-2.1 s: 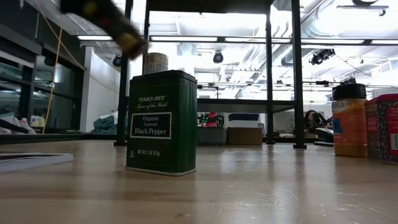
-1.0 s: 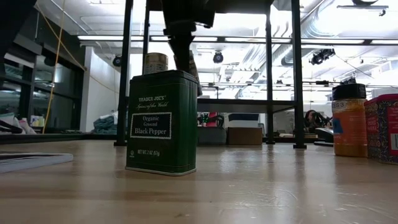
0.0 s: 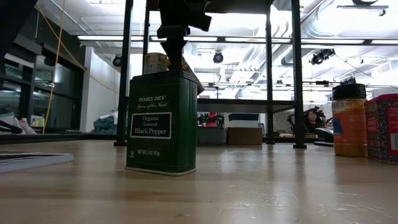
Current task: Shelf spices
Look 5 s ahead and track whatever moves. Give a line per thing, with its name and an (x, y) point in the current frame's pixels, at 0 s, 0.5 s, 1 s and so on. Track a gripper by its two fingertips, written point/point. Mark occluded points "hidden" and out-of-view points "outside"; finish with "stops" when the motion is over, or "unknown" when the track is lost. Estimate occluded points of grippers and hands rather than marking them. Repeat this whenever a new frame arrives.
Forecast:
spice jar with yellow lid: (187, 73) (193, 61) (192, 38) (194, 19) (203, 15) (213, 12) (218, 11) (205, 23) (192, 35) (182, 50) (210, 56)
robot's left gripper: (179, 68)/(178, 71) (187, 53)/(186, 57) (190, 43)/(189, 43) (187, 16)/(184, 14) (210, 10)/(207, 11) (218, 1)/(216, 1) (213, 7)/(211, 8) (173, 9)/(169, 4) outside outside outside
robot's right gripper: outside outside outside outside outside/(221, 3) (216, 9)/(224, 10) (216, 5)/(221, 7) (225, 19)/(231, 21) (187, 35)/(195, 43) (174, 51)/(185, 59) (202, 62)/(214, 69)

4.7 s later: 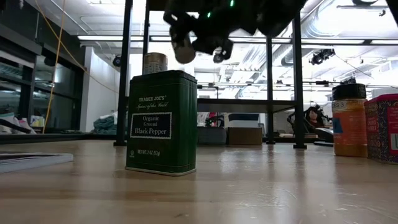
spice jar with yellow lid: (182, 44) (229, 64) (198, 62) (180, 74) (177, 77) stops
robot's left gripper: outside outside outside outside outside outside outside outside outside (84, 2)/outside outside
robot's right gripper: (176, 39)/(188, 46) (223, 58)/(233, 67) (191, 57)/(202, 62) (172, 69)/(183, 74) (173, 73)/(187, 76) (171, 76)/(186, 77) (174, 80)/(195, 80) (175, 64)/(197, 66) (170, 50)/(193, 50) outside/(194, 16) outside

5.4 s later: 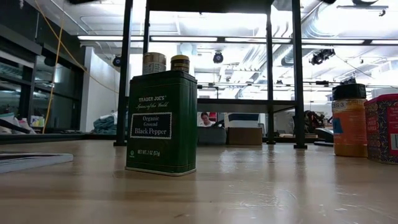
orange spice bottle with black cap: (349, 120) (349, 120) (349, 120) (349, 120) (349, 120) (337, 120) (332, 119) (287, 80) (235, 50) (214, 74) (226, 77)
robot's left gripper: outside (138, 21)/(125, 1) (111, 29)/(103, 7) (110, 32)/(106, 7) (111, 32)/(108, 7) (110, 32)/(108, 6) (111, 33)/(109, 8) (109, 36)/(107, 14) (108, 40)/(106, 20) (107, 40)/(107, 19) (108, 39)/(110, 18)
robot's right gripper: outside outside (348, 38)/(358, 52) (329, 83)/(354, 84) (329, 99)/(353, 94) (315, 110)/(343, 112) (309, 107)/(333, 112) (277, 68)/(290, 77) (229, 39)/(238, 43) (209, 63)/(218, 67) (213, 66)/(228, 69)

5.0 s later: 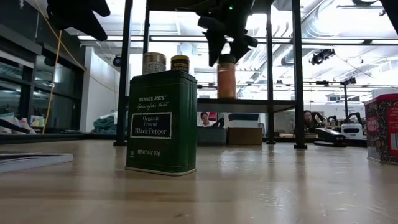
orange spice bottle with black cap: (226, 77) (228, 76) (228, 76) (228, 76) (225, 76) (223, 76) (220, 77) (213, 77) (206, 85) (203, 125) (204, 139)
robot's left gripper: (108, 39)/(110, 18) (109, 39)/(111, 18) (115, 38)/(119, 20) (117, 37)/(121, 18) (119, 33)/(125, 12) (116, 30)/(122, 7) (117, 30)/(123, 7) (118, 29)/(126, 7) (117, 25)/(124, 2) (114, 24)/outside (123, 33)/(131, 12)
robot's right gripper: (213, 66)/(228, 69) (212, 56)/(227, 58) (264, 31)/(264, 31) (278, 70)/(278, 70) (253, 75)/(253, 75) (225, 76)/(225, 76) (241, 73)/(241, 73) (232, 72)/(232, 72) (219, 63)/(219, 63) (225, 71)/(225, 71) (226, 50)/(227, 58)

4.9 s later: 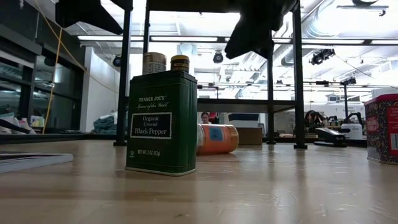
orange spice bottle with black cap: (204, 139) (203, 139) (204, 139) (211, 139) (212, 139) (217, 140) (223, 140) (237, 134) (213, 32) (213, 31) (219, 57)
robot's left gripper: (124, 31)/(132, 11) (122, 34)/(132, 12) (123, 34)/(135, 12) (125, 33)/(138, 11) (126, 30)/(137, 9) (120, 29)/(130, 6) (119, 30)/(130, 6) (121, 29)/(132, 6) outside outside outside
robot's right gripper: (227, 55)/(227, 58) (206, 76)/(204, 90) (199, 129)/(189, 125) (182, 126)/(179, 118) (197, 86)/(197, 88) (181, 89)/(178, 94) (198, 143)/(190, 140) (216, 157)/(207, 151) (172, 15)/(175, 26) (212, 4)/(220, 19) (205, 42)/(216, 49)

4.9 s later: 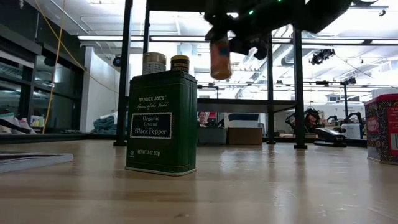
orange spice bottle with black cap: (220, 55) (215, 64) (210, 74) (210, 77) stops
robot's right gripper: (209, 38)/(220, 46) (192, 43)/(205, 47) (202, 59)/(214, 63) (202, 62)/(218, 67) (198, 57)/(217, 64) (210, 9)/(231, 12) outside outside outside outside outside/(332, 10)

